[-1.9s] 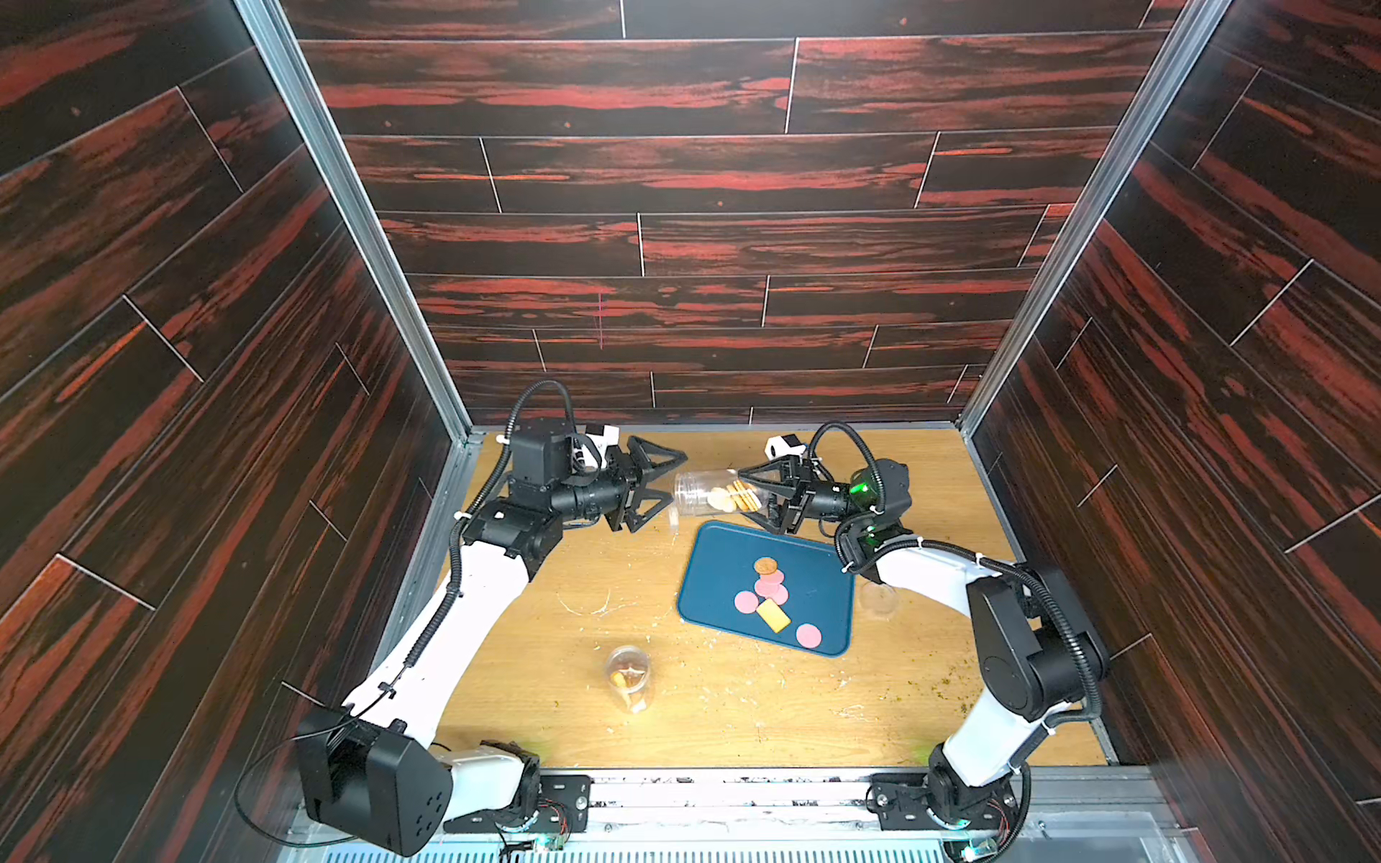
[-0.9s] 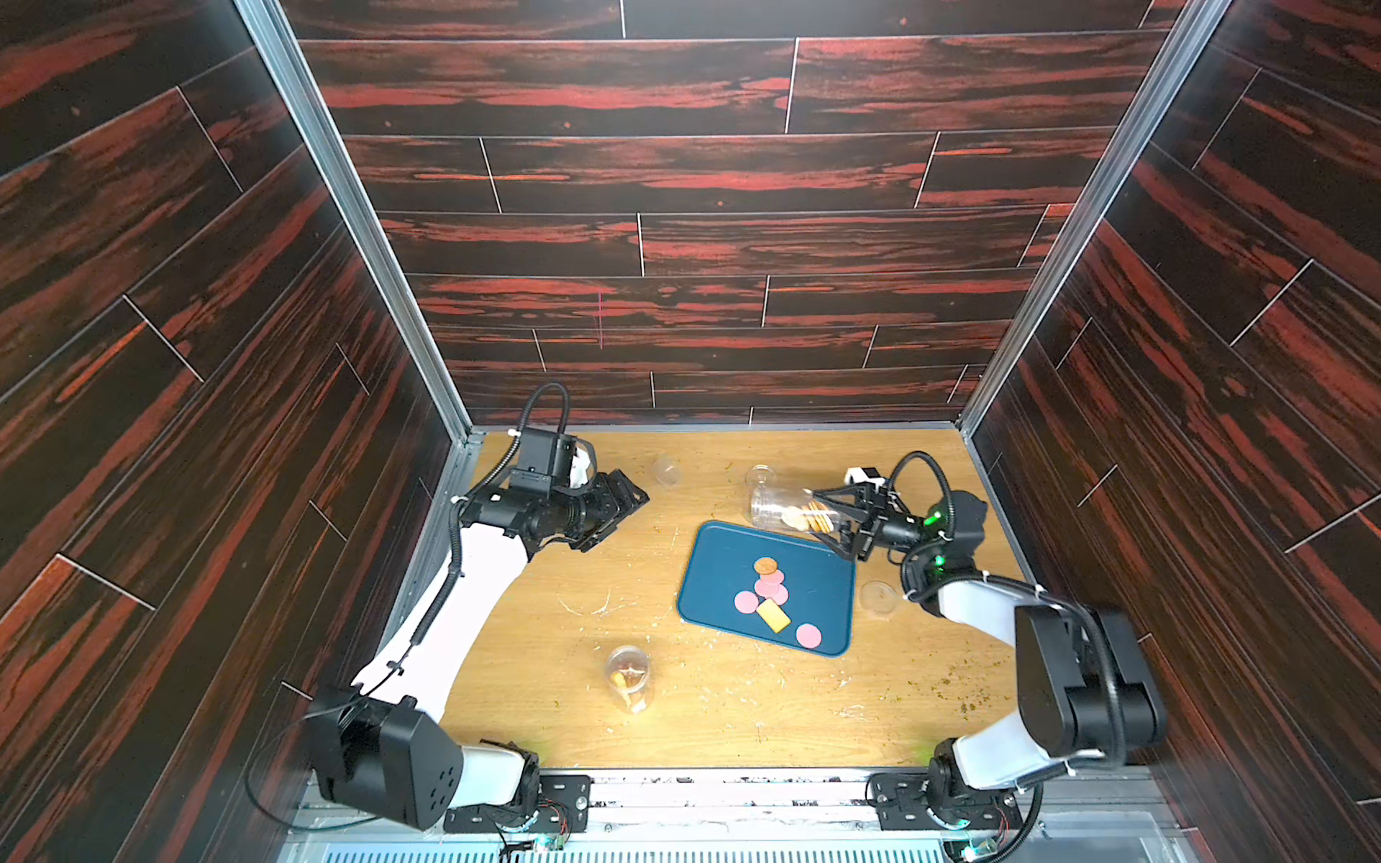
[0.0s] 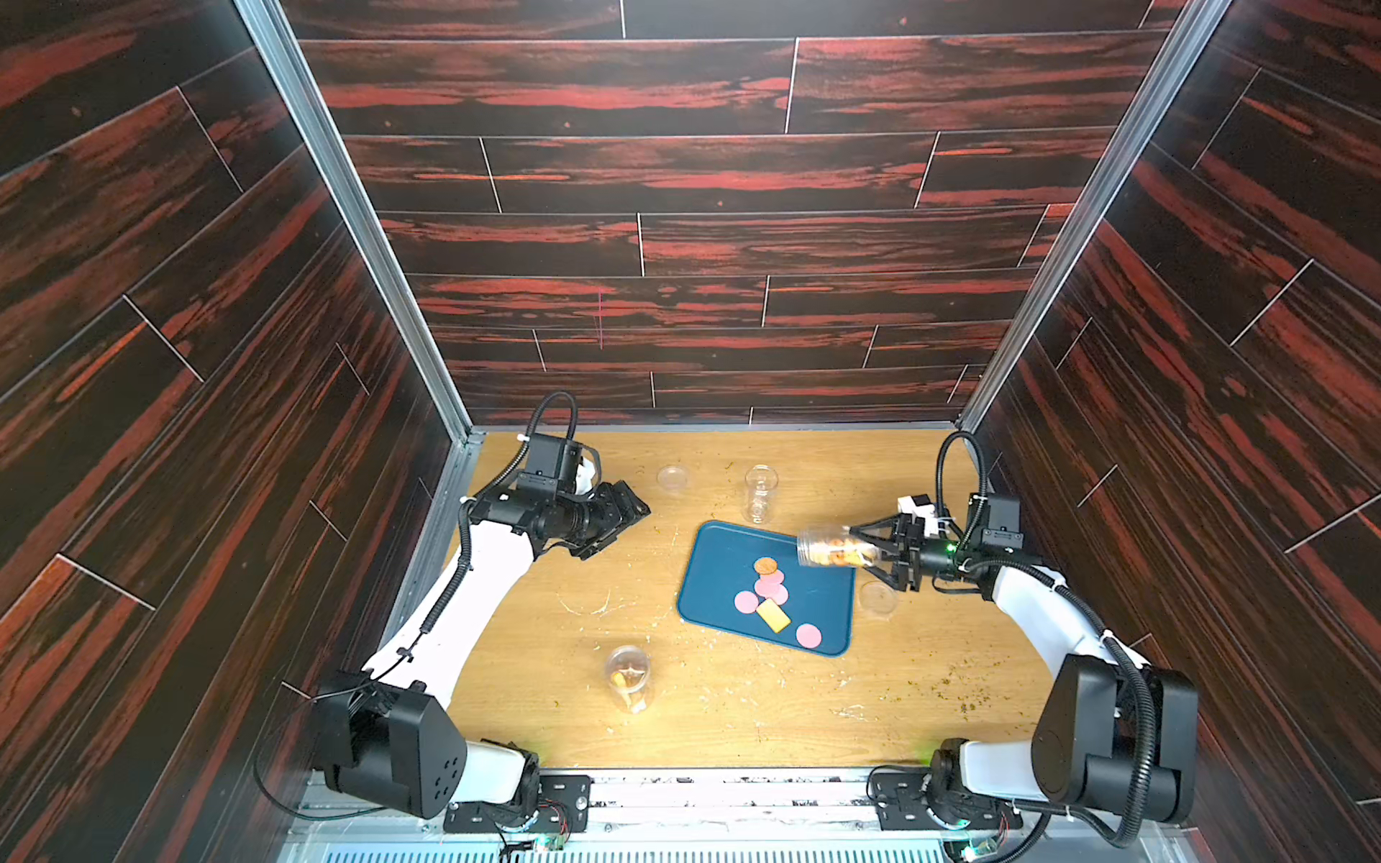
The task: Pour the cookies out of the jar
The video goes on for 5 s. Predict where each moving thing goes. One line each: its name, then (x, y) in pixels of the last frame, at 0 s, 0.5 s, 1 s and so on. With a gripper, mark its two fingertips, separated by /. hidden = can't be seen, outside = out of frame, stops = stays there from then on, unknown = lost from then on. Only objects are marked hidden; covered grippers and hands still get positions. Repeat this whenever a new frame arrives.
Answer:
clear plastic jar: (837, 548) (848, 574) (837, 574) (842, 565) (816, 574) (805, 540) (788, 504) (777, 477) stops
batch of orange and yellow cookies: (848, 552) (855, 578) (826, 583) (805, 600) stops
robot's left gripper: (616, 536)/(648, 511) (617, 536)/(650, 512) (616, 539)/(649, 517) (615, 546)/(649, 524) (617, 546)/(650, 524) (619, 541)/(652, 518) (645, 503)/(668, 472) (722, 484)/(737, 448) (748, 475)/(759, 443) (758, 481)/(770, 450) (760, 483)/(772, 454)
robot's right gripper: (849, 534)/(853, 558) (857, 559)/(870, 583) (849, 556)/(873, 574) (846, 546)/(876, 559) (812, 555)/(846, 554) (819, 529)/(849, 539) (795, 490)/(801, 512) (797, 459)/(795, 483) stops

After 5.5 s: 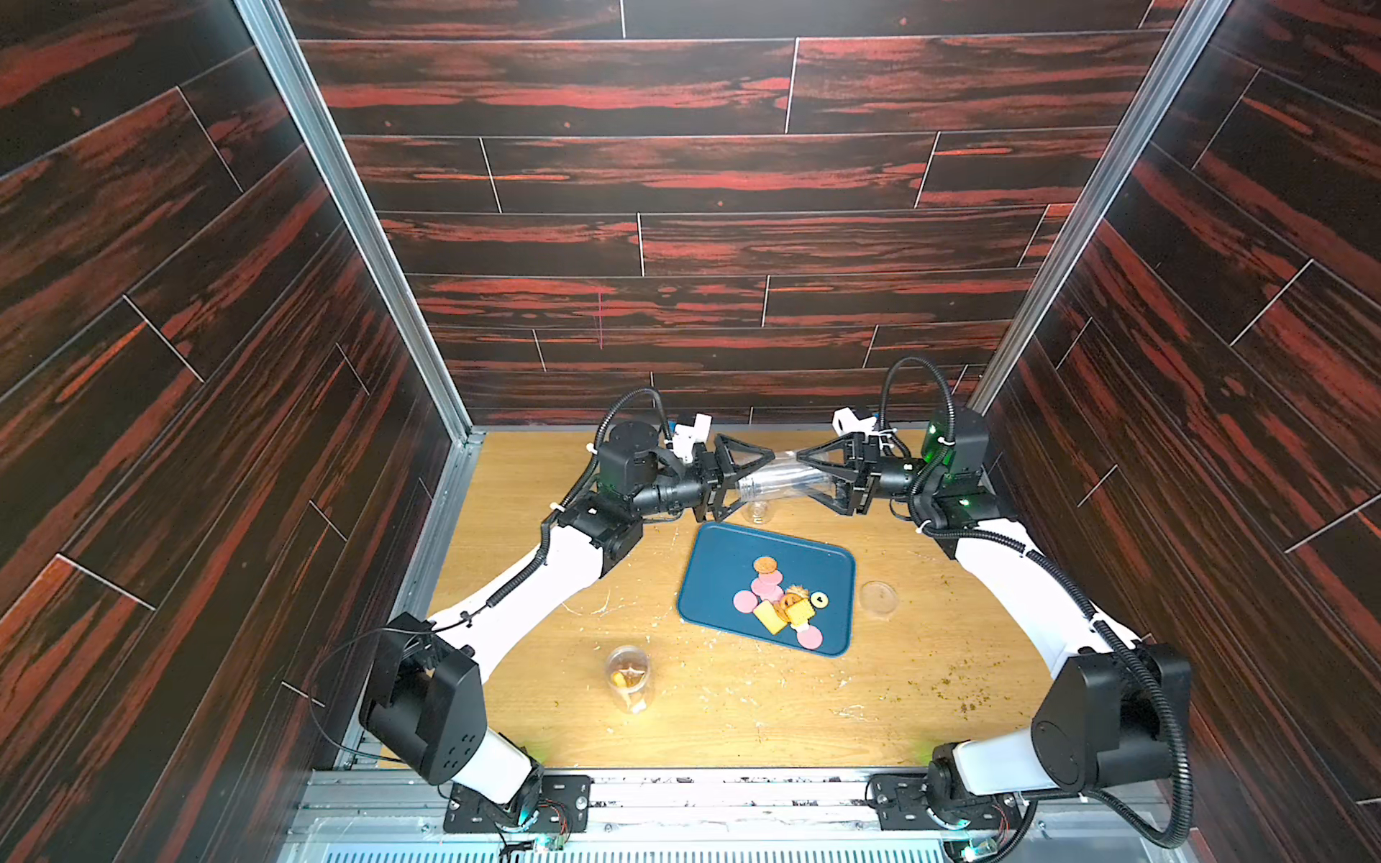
clear plastic jar: (779, 477) (779, 479) (783, 490) (721, 503) (659, 517) (624, 519) stops
robot's left gripper: (761, 487)/(774, 456) (762, 487)/(773, 460) (756, 496)/(770, 471) (684, 494)/(700, 468) (614, 519)/(646, 502) (601, 513)/(636, 507) (605, 498)/(639, 496) (610, 504)/(650, 503) (609, 504)/(658, 502) (606, 487)/(657, 483) (589, 460)/(645, 451)
robot's right gripper: (798, 458)/(794, 482) (797, 459)/(793, 482) (796, 459)/(792, 495) (806, 464)/(814, 499) (810, 464)/(824, 498) (811, 478)/(829, 510) (807, 482)/(828, 514) (807, 484)/(829, 516) (807, 484)/(830, 516) (813, 481)/(841, 512) (856, 462)/(891, 489)

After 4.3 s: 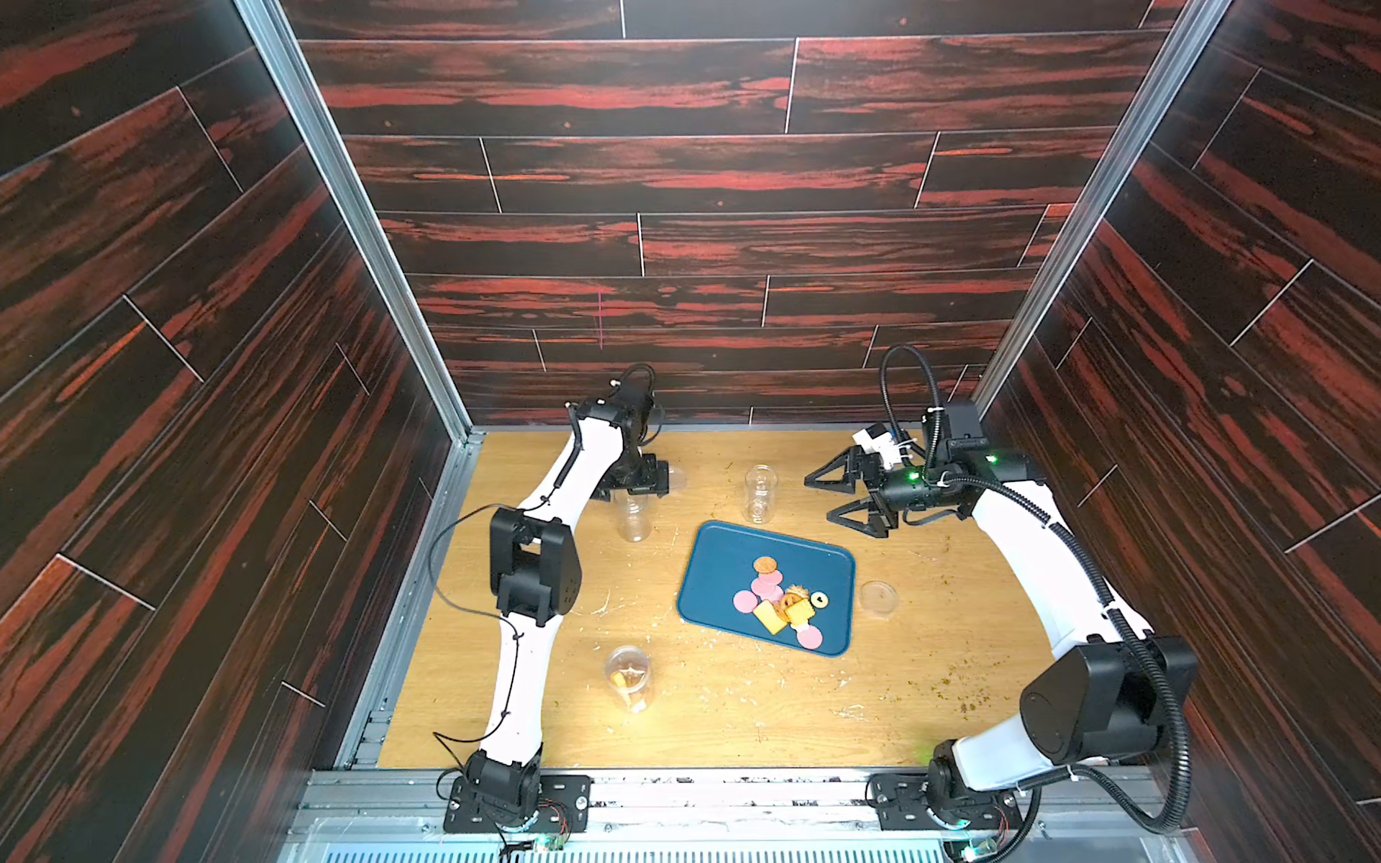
robot's left gripper: (610, 498)/(659, 495) (599, 466)/(653, 459) (564, 482)/(624, 469) (563, 541)/(616, 514) (571, 604)/(605, 557) (581, 621)/(623, 582) (533, 652)/(580, 612) (462, 687)/(521, 641) (440, 711)/(500, 660) (444, 712)/(504, 663) (451, 707)/(510, 658)
robot's right gripper: (808, 484)/(831, 516) (833, 472)/(868, 499) (875, 459)/(906, 490) (854, 463)/(875, 498) (807, 538)/(838, 563) (746, 604)/(792, 613) (650, 671)/(700, 642) (596, 670)/(646, 638) (600, 654)/(649, 627) (601, 667)/(650, 640) (608, 677)/(654, 648)

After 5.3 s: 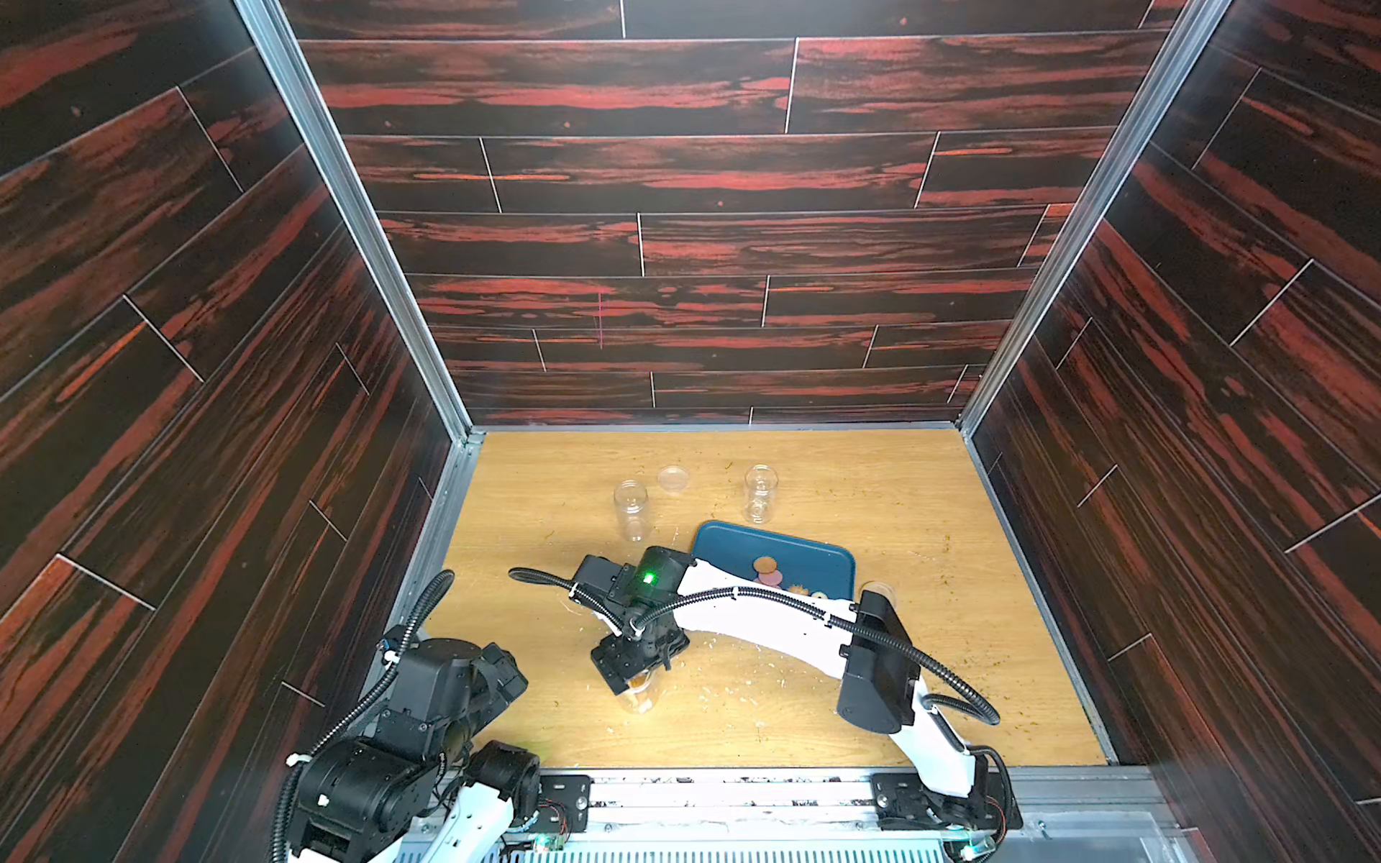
clear jar with yellow cookies: (637, 680) (661, 672) (686, 663) (709, 636) (713, 600) (701, 569) stops
clear round lid: (634, 665) (660, 657) (687, 648) (728, 619) (746, 587) (737, 560) (727, 550) stops
robot's left gripper: (452, 708)/(511, 659) (455, 708)/(513, 660) (486, 692)/(538, 647) (569, 640)/(607, 608) (616, 598)/(627, 553) (605, 599)/(590, 546) (637, 579)/(622, 525) (659, 561)/(640, 510) (667, 570)/(650, 520) (681, 569)/(668, 520) (682, 568)/(672, 521)
robot's right gripper: (614, 680)/(656, 652) (621, 676)/(656, 653) (672, 653)/(708, 641) (720, 615)/(751, 620) (732, 582)/(753, 595) (720, 553)/(735, 567) (707, 545)/(721, 559) stops

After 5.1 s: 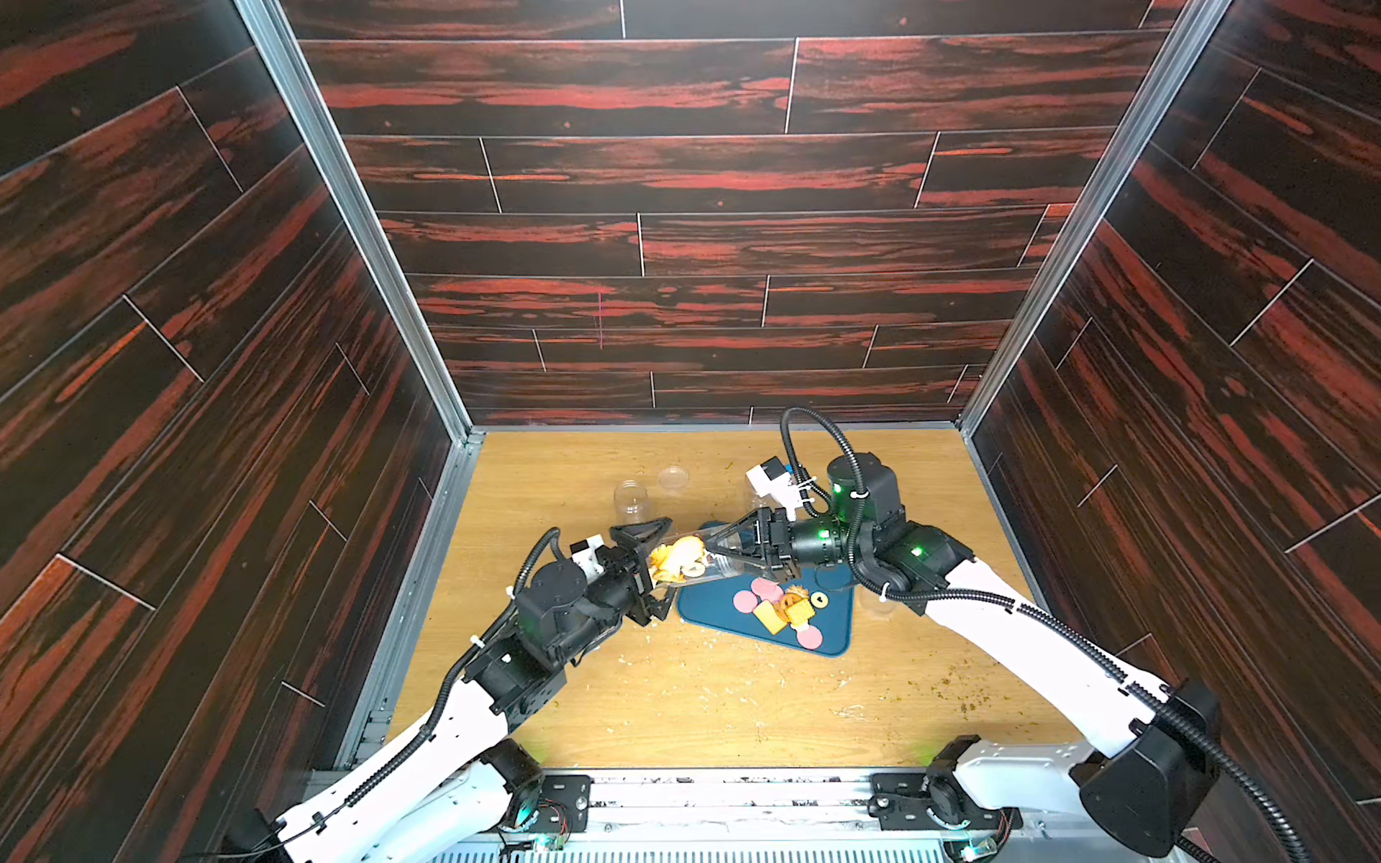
clear jar with yellow cookies: (695, 561) (718, 554) (723, 556) (713, 575) (693, 585) (685, 590) stops
clear round lid: (732, 550) (753, 543) (761, 542) (747, 557) (728, 567) (720, 571) (715, 574) stops
robot's left gripper: (679, 567)/(668, 520) (592, 568)/(614, 527) (600, 583)/(649, 624) (635, 561)/(672, 620) (651, 569)/(677, 626) (654, 572)/(675, 634) (654, 581)/(670, 627) stops
robot's right gripper: (712, 546)/(724, 558) (735, 539)/(753, 553) (748, 541)/(769, 552) (731, 561)/(750, 573) (707, 571)/(726, 583) (702, 576)/(719, 589) (698, 574)/(713, 588) (696, 574)/(714, 591) (714, 559)/(733, 580) (710, 578)/(727, 597) (705, 582)/(723, 599)

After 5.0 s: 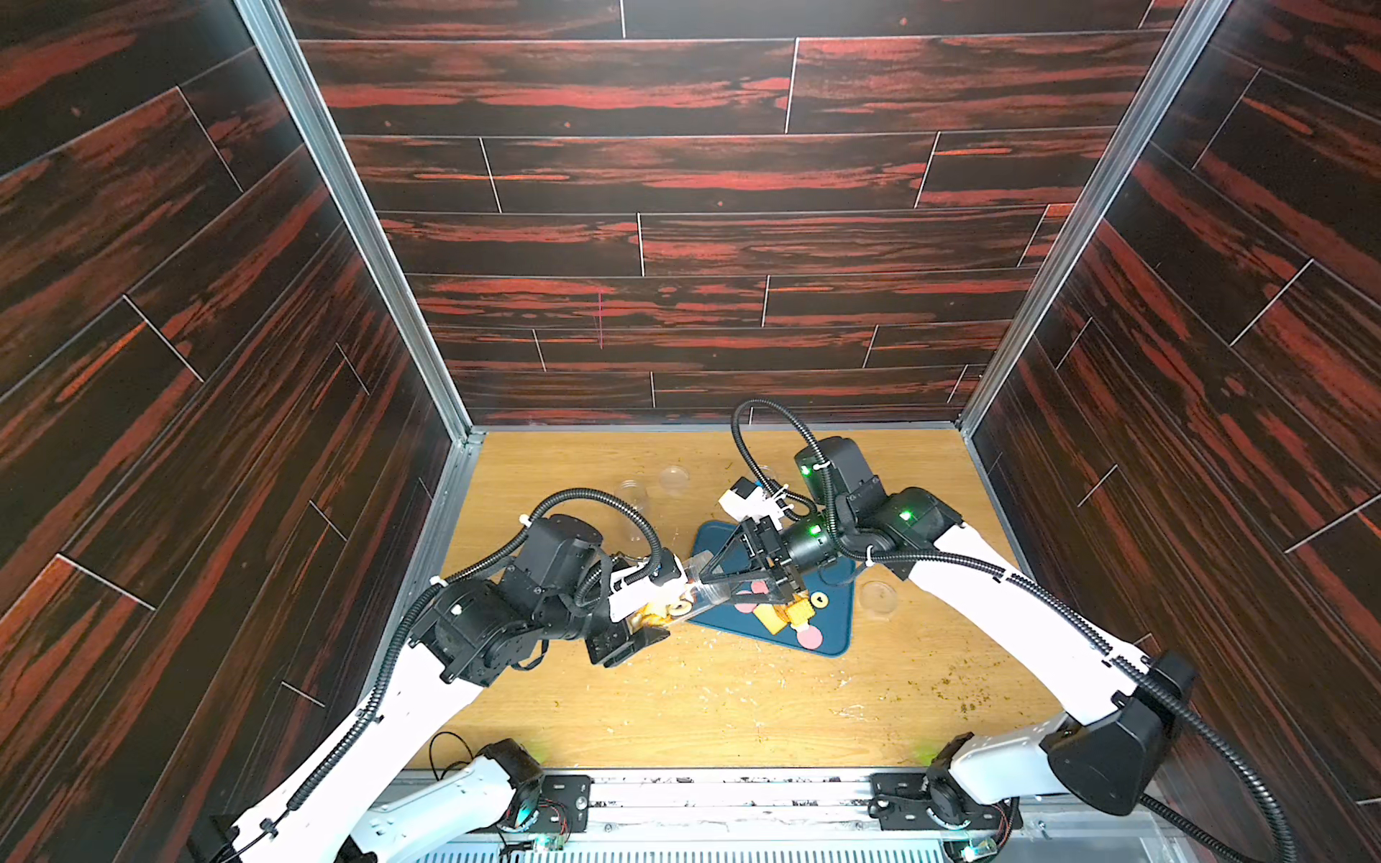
clear jar with yellow cookies: (675, 593) (675, 591) (680, 591) (690, 595) (672, 607) (648, 593) (631, 585) (628, 586) (624, 587) (614, 578) (611, 570)
clear round lid: (708, 576) (710, 574) (714, 574) (732, 578) (766, 552) (759, 644) (750, 705) stops
robot's left gripper: (650, 590)/(666, 636) (649, 589)/(665, 633) (652, 588)/(668, 633) (658, 597)/(672, 642) (651, 603)/(666, 647) (631, 587)/(655, 628) (606, 581)/(637, 619) (596, 589)/(628, 626) (601, 589)/(632, 625) (587, 579)/(621, 617) (590, 570)/(624, 608)
robot's right gripper: (705, 583)/(724, 600) (702, 584)/(719, 596) (709, 592)/(723, 588) (730, 606)/(737, 578) (767, 560)/(785, 540) (774, 657)/(802, 654) (741, 717)/(773, 704) (734, 715)/(770, 700) (731, 713)/(769, 697) (743, 659)/(783, 651) (790, 542)/(833, 542)

